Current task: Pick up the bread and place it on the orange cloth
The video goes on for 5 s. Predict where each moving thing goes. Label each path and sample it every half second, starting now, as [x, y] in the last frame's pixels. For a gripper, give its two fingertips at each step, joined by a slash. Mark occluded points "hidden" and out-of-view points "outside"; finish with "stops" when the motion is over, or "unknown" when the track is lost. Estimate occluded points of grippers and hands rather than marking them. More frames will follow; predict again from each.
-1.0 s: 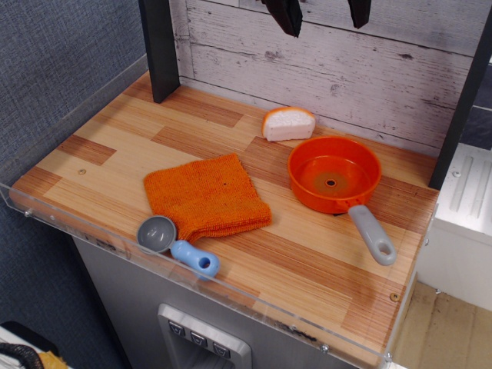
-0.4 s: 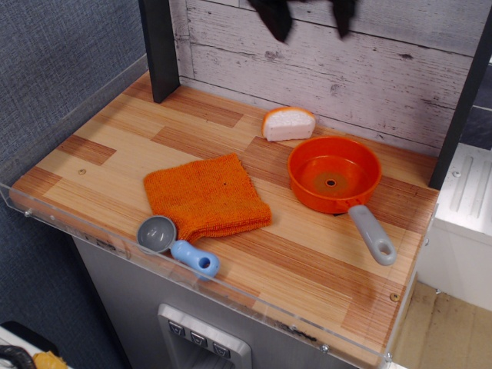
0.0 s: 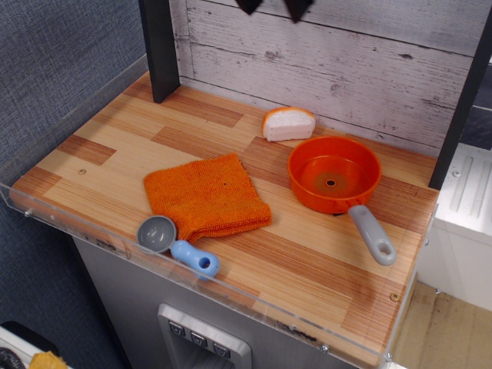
white toy bread slice with orange crust: [289, 124] [289, 124] [289, 124] [289, 124] [289, 124] [289, 125] [289, 125] [295, 100] [301, 74] [235, 63] [170, 97]
black robot gripper: [249, 13]/[296, 21] [245, 16]/[271, 31] [254, 45]/[264, 62] [273, 90]/[276, 108] [288, 109]/[291, 127] [291, 118]/[290, 132] [291, 119]/[290, 128] [297, 92]/[297, 101] [303, 65]/[304, 74] [236, 53]/[237, 61] [171, 85]/[171, 95]

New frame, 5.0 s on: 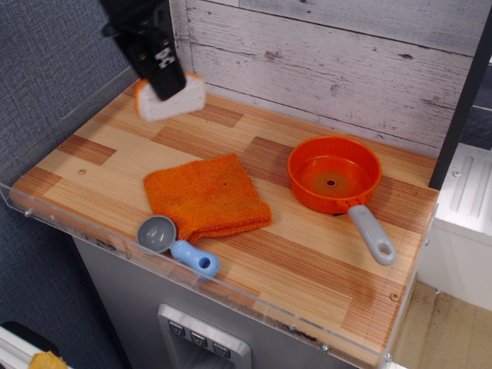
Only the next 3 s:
white toy bread slice with orange crust: [170, 97] [151, 146] [161, 171] [165, 182] stops
black robot gripper: [171, 85]/[171, 95] [151, 131]/[151, 141] [163, 158]/[163, 168] [173, 160]/[174, 175] [176, 149]/[178, 168] [200, 77]/[205, 96] [204, 49]/[211, 66]

